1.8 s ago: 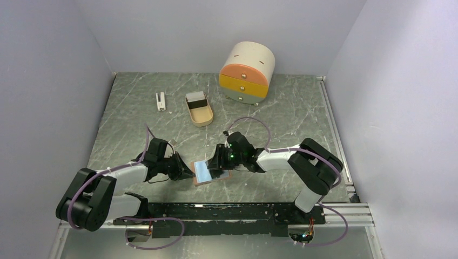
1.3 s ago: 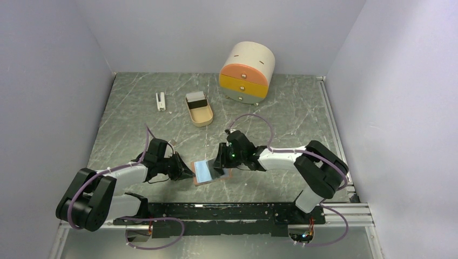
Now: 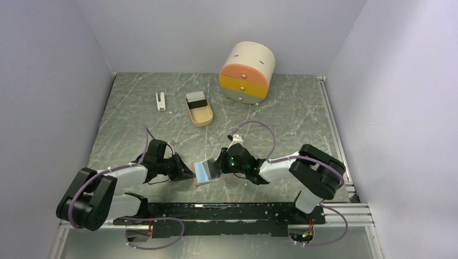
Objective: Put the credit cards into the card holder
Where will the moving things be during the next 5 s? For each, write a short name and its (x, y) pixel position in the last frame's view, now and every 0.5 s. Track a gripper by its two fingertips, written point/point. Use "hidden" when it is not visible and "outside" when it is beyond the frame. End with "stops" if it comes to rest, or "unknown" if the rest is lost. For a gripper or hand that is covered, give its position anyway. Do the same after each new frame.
black credit card: (211, 169) (208, 170) (206, 171) (203, 174) (203, 173) (203, 172) (203, 171) (203, 171) (203, 171) stops
robot's left gripper: (195, 175)/(195, 175) (195, 176)/(195, 176) (195, 176)/(195, 176) (195, 172)/(196, 171) (196, 170)/(197, 169) (196, 168)/(198, 166) (195, 168)/(199, 165) (196, 167)/(198, 166) (197, 167)/(199, 166) (199, 167)/(199, 167) (201, 164)/(201, 164)
robot's right gripper: (213, 165)/(216, 165) (209, 170)/(213, 170) (206, 171)/(211, 170) (205, 175)/(209, 175) (208, 176)/(214, 175) (210, 174)/(213, 173) (207, 173)/(209, 173) (207, 173)/(209, 173) (207, 173)/(209, 173) (212, 172)/(215, 172) (211, 171)/(214, 170)

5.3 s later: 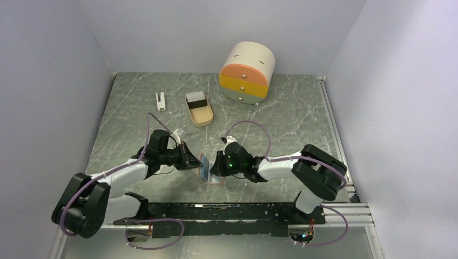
black credit card: (205, 168) (211, 169) (216, 170) stops
robot's left gripper: (202, 165)/(202, 165) (204, 165)/(204, 165) (200, 166)/(201, 165) (198, 172)/(200, 170) stops
robot's right gripper: (211, 171)/(213, 170) (212, 170)/(216, 170) (225, 153)/(235, 151) (209, 115)/(218, 108) (200, 110)/(203, 98) (198, 105)/(199, 93) (199, 106)/(199, 94) (199, 102)/(199, 96) (199, 97)/(199, 92) (200, 105)/(200, 105) (204, 107)/(204, 107)

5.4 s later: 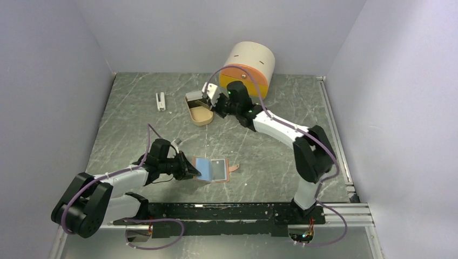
black credit card: (200, 104) (210, 124) (220, 152) (216, 162) (213, 167) (212, 167) (211, 166) (210, 166) (208, 167) stops
robot's right gripper: (209, 106)/(209, 106) (215, 125)/(215, 125) (224, 153)/(225, 153) (220, 162)/(220, 162) (217, 167)/(217, 167) (216, 167)/(216, 167) (215, 166)/(215, 166) (213, 168)/(213, 168) (211, 167)/(215, 168) (208, 170)/(211, 170) (207, 169)/(213, 169)

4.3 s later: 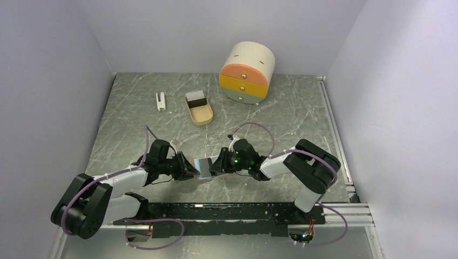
black credit card: (206, 167) (204, 167) (206, 167) (207, 166) (208, 165) (209, 165) (208, 165) (209, 164) (216, 161) (213, 161) hidden
robot's left gripper: (197, 175)/(199, 173) (198, 173)/(200, 171) (198, 171)/(200, 169) (200, 167)/(201, 166) (201, 165)/(201, 165) (201, 167)/(202, 166) (202, 168)/(204, 167) (208, 166)/(208, 166) (206, 163)/(206, 163) stops
robot's right gripper: (210, 169)/(212, 169) (207, 170)/(211, 170) (211, 168)/(214, 168) (215, 165)/(217, 165) (213, 164)/(215, 164) (212, 165)/(214, 165) (211, 165)/(214, 165) (211, 165)/(213, 165) (216, 165)/(220, 164) stops

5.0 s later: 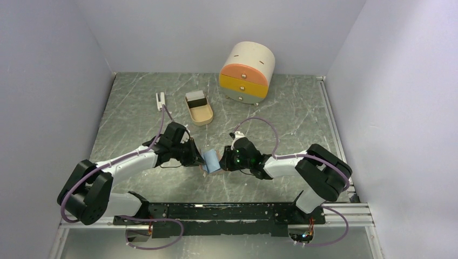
black credit card: (198, 103) (198, 103) (198, 103) (198, 103) (198, 103) (198, 103) (199, 104) (202, 107) (205, 110) (207, 112) (208, 114)
beige oval card tray: (199, 109) (199, 109) (199, 109) (199, 109) (199, 109) (199, 109) (201, 110) (204, 113) (207, 116) (208, 119) (210, 121)
robot's left gripper: (205, 163)/(206, 163) (201, 165)/(202, 165) (197, 171)/(198, 170) (198, 172)/(199, 172) stops
robot's right gripper: (218, 165)/(221, 164) (223, 165)/(227, 164) (216, 136)/(226, 133) (209, 113)/(218, 113) (210, 114)/(215, 114) (212, 113)/(214, 113) (214, 114)/(215, 114) (219, 119)/(220, 119) (221, 121)/(222, 121) (223, 124)/(224, 124) (224, 127)/(226, 127)

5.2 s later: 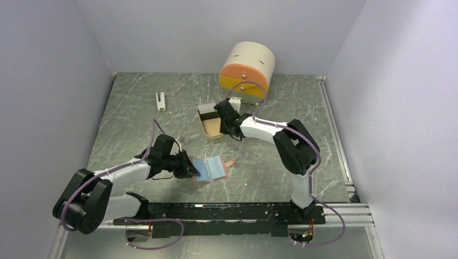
robot's right gripper: (224, 129)/(228, 129) (221, 117)/(233, 115) (214, 112)/(220, 100) (208, 117)/(209, 103) (210, 118)/(208, 105) (209, 113)/(208, 103) (209, 111)/(208, 104) (210, 110)/(210, 108) (212, 117)/(212, 117) (212, 120)/(212, 120) (216, 134)/(216, 134)

